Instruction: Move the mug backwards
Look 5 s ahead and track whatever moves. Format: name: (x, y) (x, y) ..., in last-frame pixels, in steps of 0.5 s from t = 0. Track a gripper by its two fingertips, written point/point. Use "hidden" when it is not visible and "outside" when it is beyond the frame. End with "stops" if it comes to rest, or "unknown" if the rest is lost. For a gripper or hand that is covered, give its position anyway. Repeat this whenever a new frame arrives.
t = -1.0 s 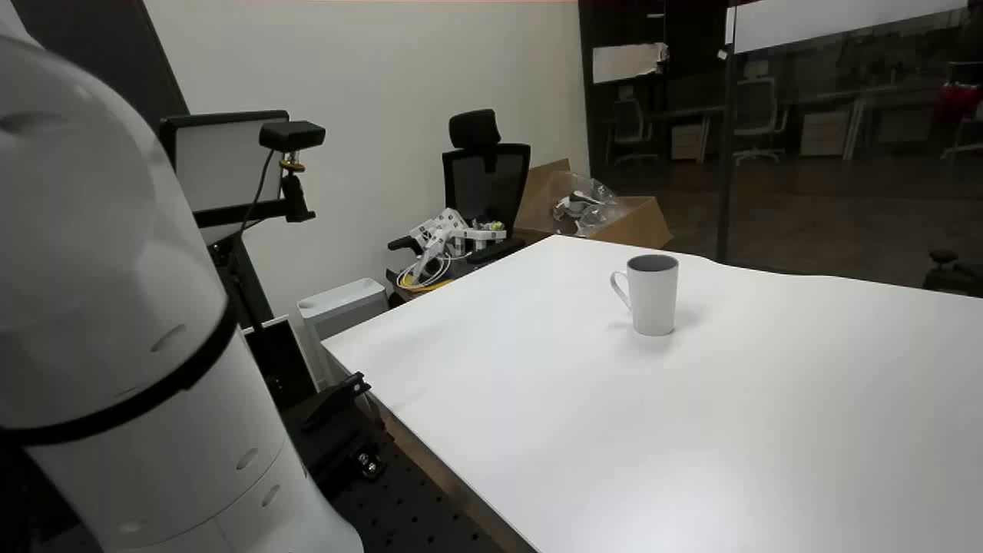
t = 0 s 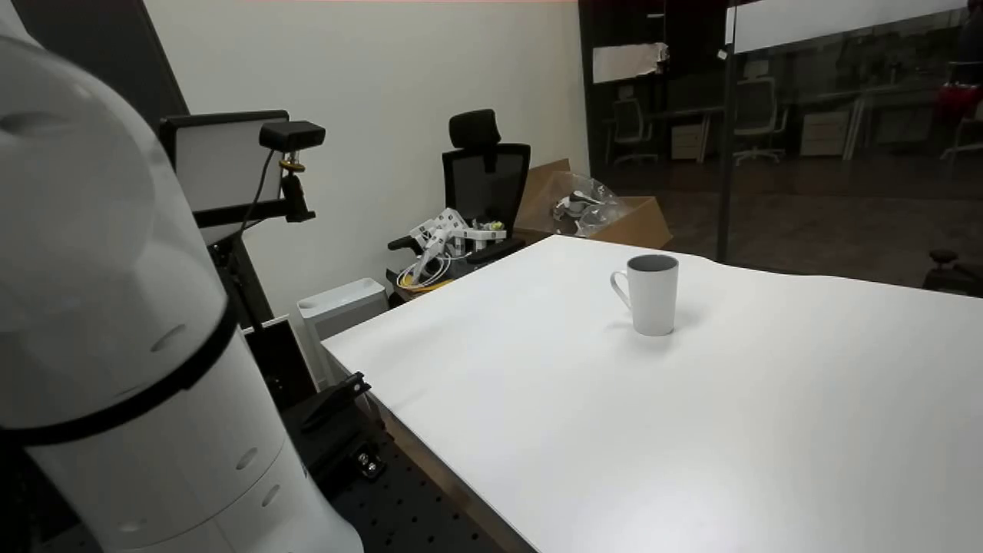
gripper: outside outside (875, 83)/(761, 93) (867, 133)/(766, 136) (825, 175)/(735, 179) (759, 212)/(691, 218) (753, 219)/(688, 225) (725, 247)/(666, 251) (722, 262)/(665, 266) (723, 270)/(667, 274) (712, 274)/(675, 277)

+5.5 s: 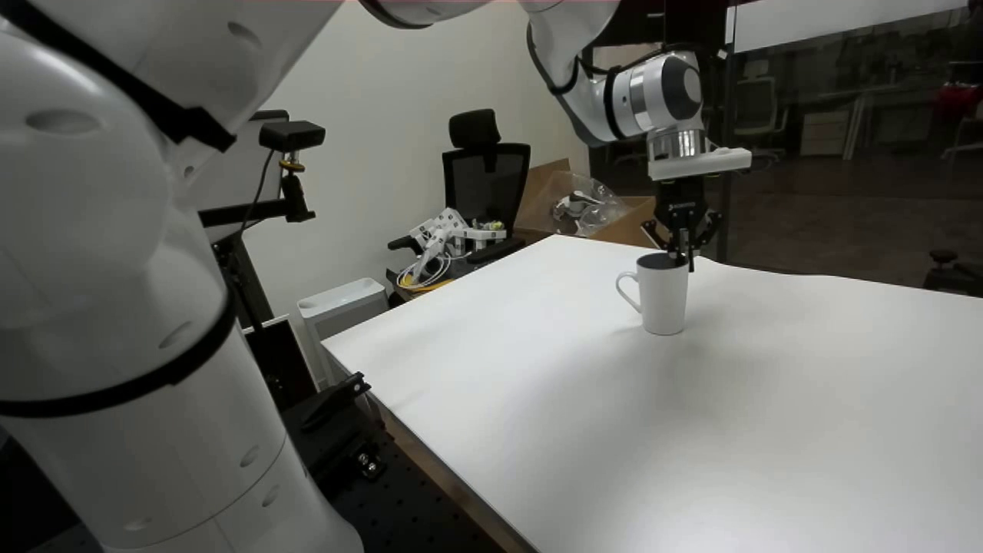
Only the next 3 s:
white mug: (659, 293) (657, 290) (622, 290) (574, 294) (558, 308) (563, 324) (574, 330)
gripper: (690, 271)/(681, 272) (686, 269)/(680, 269) (656, 270)/(651, 270) (592, 272)/(587, 272) (580, 288)/(575, 288) (581, 311)/(576, 310) (597, 305)/(578, 300)

